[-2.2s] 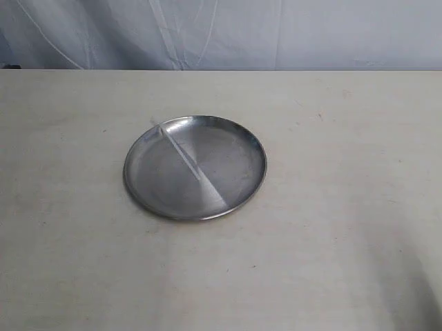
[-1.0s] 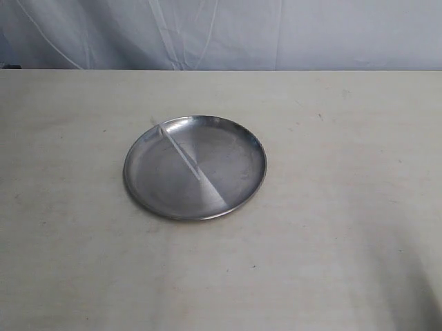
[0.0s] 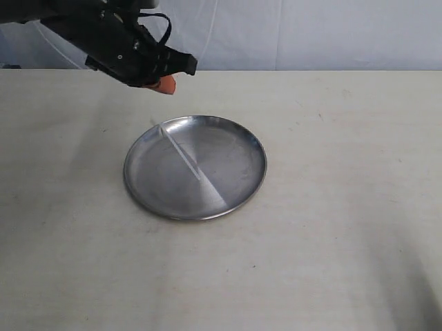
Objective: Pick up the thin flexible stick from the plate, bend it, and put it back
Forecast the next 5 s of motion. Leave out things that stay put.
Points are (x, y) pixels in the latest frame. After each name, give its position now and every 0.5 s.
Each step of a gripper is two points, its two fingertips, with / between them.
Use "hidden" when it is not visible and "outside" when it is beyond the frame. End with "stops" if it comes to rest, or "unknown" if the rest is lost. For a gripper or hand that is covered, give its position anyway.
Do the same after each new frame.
thin translucent glow stick: (176, 150) (176, 150) (176, 150) (176, 150) (176, 150) (176, 150) (176, 150) (176, 152) (174, 148) (166, 125) (162, 123)
robot's left gripper: (173, 89)/(174, 89) (164, 128)/(192, 114) (164, 123)/(191, 104) (164, 133)/(189, 115) (162, 133)/(187, 115) (161, 137)/(186, 119) (162, 137)/(186, 120) (167, 136)/(180, 127) (173, 138)/(175, 136) (165, 100)/(168, 99) (171, 95)/(174, 93)

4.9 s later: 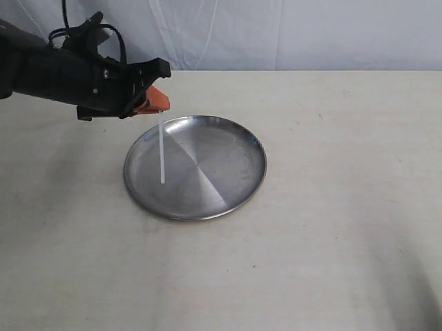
thin translucent glow stick: (161, 128) (166, 100) (178, 97) (186, 83) (187, 74) (188, 72) (189, 72) (186, 72) (180, 74) (176, 77) (178, 83)
robot's left gripper: (164, 104)/(167, 103) (173, 75)/(175, 73) (188, 70)/(190, 68) (198, 54)/(200, 52) (201, 44)/(203, 42) (202, 41)/(203, 39) (200, 41)/(202, 39) (191, 45)/(202, 33) (183, 41)/(198, 25) (190, 17)/(192, 15) (189, 29)/(191, 28)
robot's right gripper: outside outside (410, 162)/(411, 165) (316, 86)/(320, 102) (199, 119)/(220, 124) (151, 136)/(176, 139) (161, 139)/(162, 139) (155, 141)/(156, 141) (148, 146)/(149, 146) (149, 153)/(150, 153) (164, 152)/(165, 152)

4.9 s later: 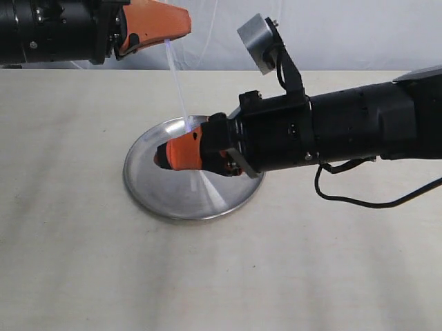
thin translucent glow stick: (177, 83) (182, 84) (206, 86) (213, 88) (209, 91) (209, 95) (210, 100) (210, 106) (210, 120) (208, 123) (209, 116)
robot's left gripper: (191, 27)/(192, 26) (185, 38)/(187, 37) (208, 56)/(210, 55) (208, 86)/(209, 86) (203, 92)/(204, 92) (213, 113)/(215, 113) (214, 114)/(215, 114) (210, 125)/(211, 125) (208, 145)/(209, 146) (198, 150)/(199, 151) (203, 150)/(203, 152)
robot's right gripper: (161, 153)/(162, 153) (182, 145)/(183, 145) (207, 123)/(208, 123) (215, 103)/(216, 103) (213, 100)/(214, 101) (208, 93)/(209, 94) (210, 93)/(211, 93) (210, 96)/(211, 96) (211, 106)/(212, 106) (209, 110)/(210, 111) (213, 110)/(214, 111)

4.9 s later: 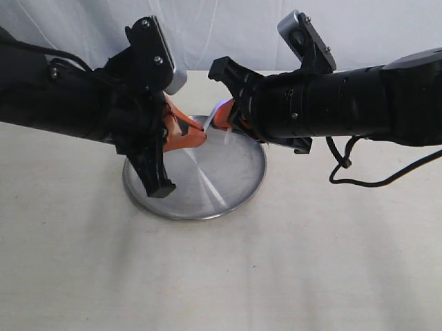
thin translucent glow stick: (207, 124) (221, 85) (236, 45) (242, 29) (216, 107) (195, 170) stops
robot's left gripper: (201, 151)/(202, 152) (205, 148)/(206, 150) (197, 196)/(203, 218) (134, 127)/(138, 129) (77, 95)/(77, 95) (74, 86)/(74, 86) (6, 17)/(7, 17) stops
robot's right gripper: (211, 110)/(212, 111) (215, 109)/(216, 110) (228, 73)/(228, 74) (241, 95)/(242, 96) (192, 141)/(204, 149) (203, 121)/(205, 121) (311, 109)/(311, 109) (433, 48)/(433, 48) outside outside outside

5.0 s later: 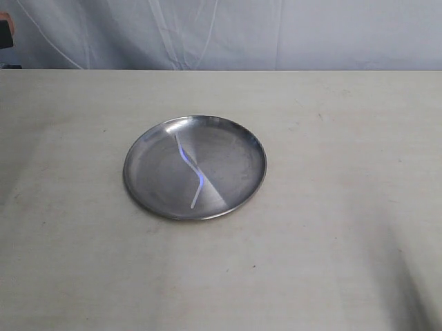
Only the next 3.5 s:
robot's left gripper: (5, 18)/(5, 18) outside outside outside outside stops

